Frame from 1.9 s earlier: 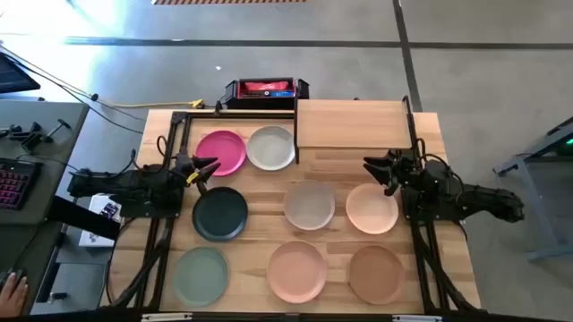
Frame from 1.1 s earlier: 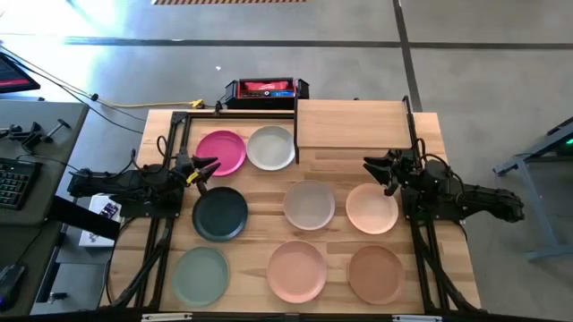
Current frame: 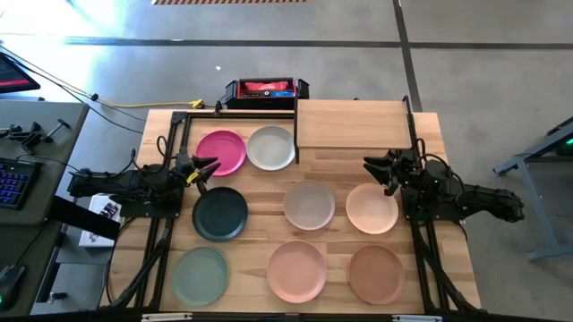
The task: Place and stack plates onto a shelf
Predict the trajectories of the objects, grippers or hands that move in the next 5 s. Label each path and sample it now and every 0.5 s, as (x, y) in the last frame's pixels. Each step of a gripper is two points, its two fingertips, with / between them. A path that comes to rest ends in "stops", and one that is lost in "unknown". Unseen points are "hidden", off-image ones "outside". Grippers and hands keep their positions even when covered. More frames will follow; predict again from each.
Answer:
robot's left gripper: (218, 159)/(221, 164) (218, 159)/(221, 164) (218, 160)/(221, 164) (218, 160)/(221, 163) (218, 158)/(220, 161) (196, 133)/(197, 136) (176, 121)/(177, 125) (190, 116)/(192, 120) (216, 132)/(218, 136) (228, 140)/(230, 144) (230, 142)/(232, 146)
robot's right gripper: (363, 165)/(364, 160) (363, 165)/(364, 160) (363, 165)/(364, 160) (363, 164)/(364, 159) (364, 162)/(364, 157) (379, 154)/(378, 148) (408, 142)/(408, 134) (376, 145)/(376, 139) (360, 175)/(363, 172) (362, 192)/(368, 189) (355, 211)/(360, 207)

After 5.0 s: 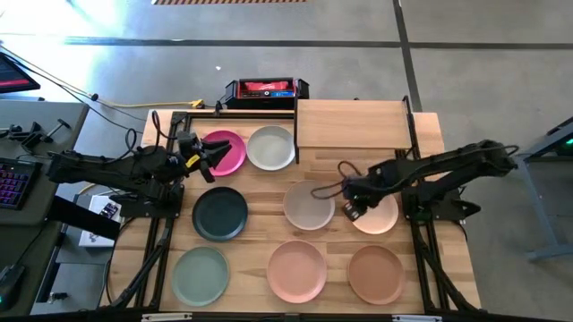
light peach plate: (372, 208) (372, 208) (372, 208) (372, 208) (366, 211) (364, 196) (351, 179) (357, 141) (368, 116) (377, 119) (382, 122)
robot's left gripper: (230, 142)/(232, 146) (232, 147)/(234, 151) (233, 148)/(234, 152) stops
robot's right gripper: (355, 211)/(360, 207) (352, 224)/(358, 219) (352, 227)/(357, 222) (353, 227)/(355, 226) (350, 228)/(350, 228) (353, 212)/(353, 212) (340, 197)/(340, 197) (343, 159)/(343, 159) (359, 130)/(359, 130) (373, 142)/(373, 142) (376, 144)/(376, 144)

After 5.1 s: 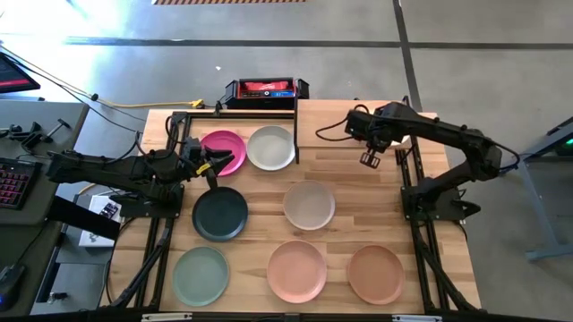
robot's left gripper: (232, 152)/(235, 156) (232, 152)/(235, 156) (232, 152)/(235, 156) (233, 153)/(235, 157) (238, 166)/(238, 170) (249, 194)/(250, 198) (248, 218)/(250, 220) (251, 224)/(252, 226) (238, 212)/(242, 215) (239, 220)/(243, 223) (239, 222)/(243, 225)
robot's right gripper: (376, 143)/(376, 143) (372, 141)/(372, 141) (372, 142)/(373, 140) (366, 154)/(368, 152) (359, 189)/(361, 187) (350, 209)/(352, 207) stops

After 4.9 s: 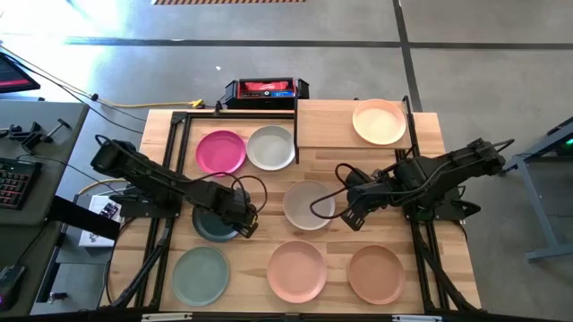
dark teal plate: (220, 214) (220, 214) (220, 214) (223, 213) (234, 208) (250, 200) (267, 190) (277, 180) (280, 175) stops
robot's left gripper: (239, 222)/(243, 225) (240, 227)/(244, 230) (239, 228)/(243, 231) (240, 230)/(241, 230) (243, 236)/(243, 237) (245, 226)/(245, 226) (252, 211)/(252, 211) (255, 198)/(255, 198) (260, 195)/(260, 195) (258, 198)/(258, 198) (263, 195)/(263, 195)
robot's right gripper: (350, 206)/(352, 203) (350, 206)/(352, 203) (350, 206)/(352, 203) (350, 206)/(352, 203) (348, 202)/(350, 199) (343, 192)/(345, 189) (332, 180)/(336, 175) (323, 170)/(329, 166) (315, 168)/(322, 165) stops

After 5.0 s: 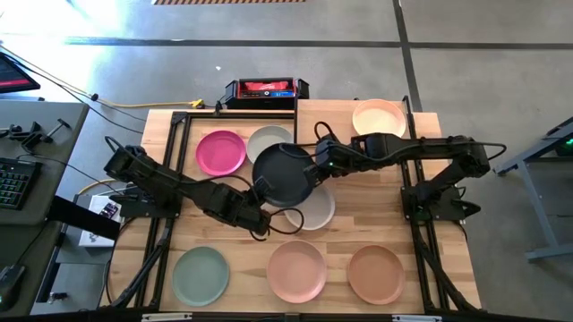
dark teal plate: (284, 175) (284, 174) (285, 173) (286, 172) (286, 174) (287, 172) (294, 176) (323, 183) (349, 187) (361, 195) (367, 204)
robot's left gripper: (263, 195)/(263, 195) (264, 191)/(264, 191) (265, 191)/(264, 191) (267, 192)/(267, 192) (267, 197)/(267, 198) (269, 194)/(268, 195) (269, 196)/(267, 203) (276, 193)/(274, 202) (271, 192)/(269, 200) stops
robot's right gripper: (312, 170)/(319, 167) (313, 170)/(318, 167) (315, 168)/(315, 168) (316, 168)/(316, 168) (316, 168)/(316, 168) (317, 167)/(317, 167) (320, 167)/(320, 167) (342, 168)/(342, 168) (376, 174)/(376, 174) (389, 189)/(389, 189) (394, 201)/(394, 201)

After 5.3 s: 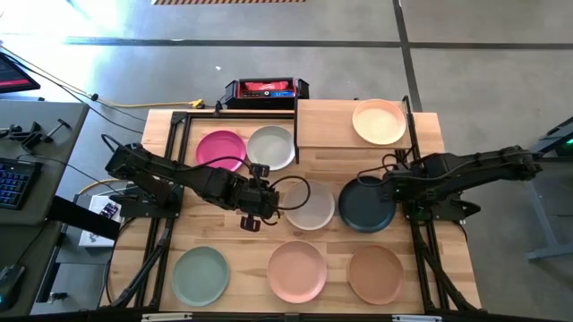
robot's left gripper: (271, 192)/(269, 201) (271, 192)/(270, 201) (271, 192)/(270, 201) (271, 191)/(270, 200) (276, 195)/(274, 203) (283, 202)/(278, 208) (289, 206)/(284, 211) (289, 208)/(283, 213) (289, 205)/(284, 210) (287, 206)/(283, 210) (286, 214)/(286, 214)
robot's right gripper: (393, 201)/(393, 201) (393, 203)/(393, 203) (393, 204)/(393, 204) (391, 206)/(395, 205) (358, 204)/(361, 203) (349, 203)/(352, 202) stops

